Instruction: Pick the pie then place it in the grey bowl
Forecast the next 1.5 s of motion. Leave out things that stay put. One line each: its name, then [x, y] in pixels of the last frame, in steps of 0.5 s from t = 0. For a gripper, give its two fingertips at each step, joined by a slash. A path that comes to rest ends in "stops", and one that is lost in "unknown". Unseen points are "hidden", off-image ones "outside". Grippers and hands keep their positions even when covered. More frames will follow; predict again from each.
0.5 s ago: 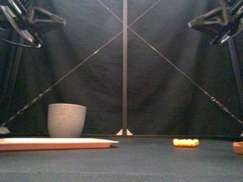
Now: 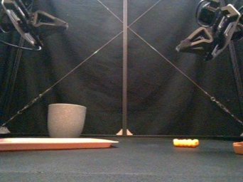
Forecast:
robot's left gripper: [70, 26]/[70, 25] [69, 26]/[69, 26] [69, 27]/[69, 26] [67, 32]/[67, 32]
robot's right gripper: [181, 41]/[181, 42] [183, 47]/[179, 66] [242, 74]/[232, 101] outside

